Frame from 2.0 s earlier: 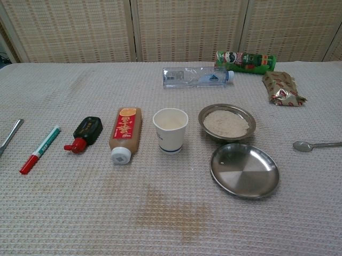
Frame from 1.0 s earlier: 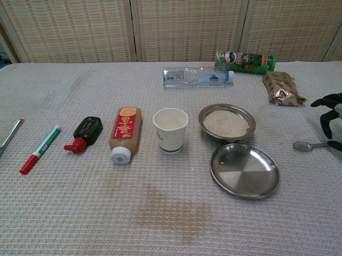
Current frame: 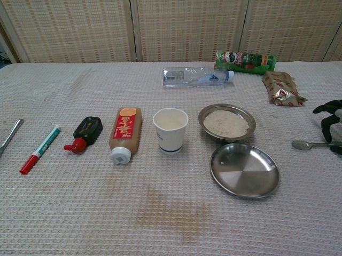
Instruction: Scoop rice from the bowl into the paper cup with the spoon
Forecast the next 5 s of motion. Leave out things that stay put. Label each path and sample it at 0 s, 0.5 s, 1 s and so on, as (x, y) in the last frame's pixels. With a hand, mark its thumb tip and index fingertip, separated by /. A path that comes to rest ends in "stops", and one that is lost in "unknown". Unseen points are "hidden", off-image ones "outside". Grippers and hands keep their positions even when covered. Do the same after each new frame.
metal spoon: (317, 145) (317, 145) (319, 146) (318, 146) (317, 145) (323, 122) (289, 99) (277, 97) (253, 110) (240, 115) (233, 122)
right robot hand: (331, 148)/(329, 141) (331, 147)/(330, 141) (332, 149)/(330, 143) (330, 149)/(329, 143) (329, 147)/(328, 142) (337, 123)/(336, 117) (303, 95)/(300, 89) (291, 93)/(288, 87) (267, 100)/(263, 96) (252, 105)/(248, 102) (245, 113)/(242, 110)

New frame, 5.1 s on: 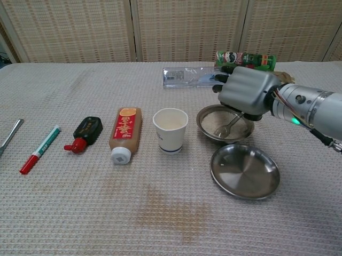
metal spoon: (232, 124) (238, 127) (240, 123) (234, 113) (212, 101) (192, 102) (186, 109) (182, 97) (177, 98) (189, 89) (230, 110)
right robot hand: (244, 115)/(240, 111) (250, 124)/(247, 119) (254, 121)/(251, 116) (247, 112)/(244, 106) (227, 100)/(224, 94) (207, 99)/(205, 93) (201, 99)/(197, 94) (188, 87)/(183, 85) (181, 92)/(176, 89) (197, 79)/(192, 77) (244, 106)/(241, 101)

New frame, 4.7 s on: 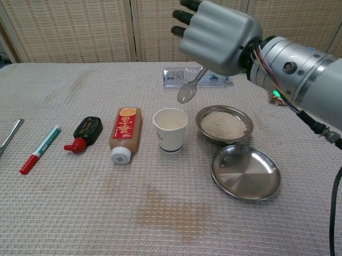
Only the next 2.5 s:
metal spoon: (197, 79) (251, 130) (251, 154) (252, 170) (253, 173) (253, 173)
right robot hand: (208, 67)/(204, 65) (268, 131)/(266, 124) (267, 150)/(264, 146) (272, 156)/(263, 148) (280, 147)/(263, 132) outside

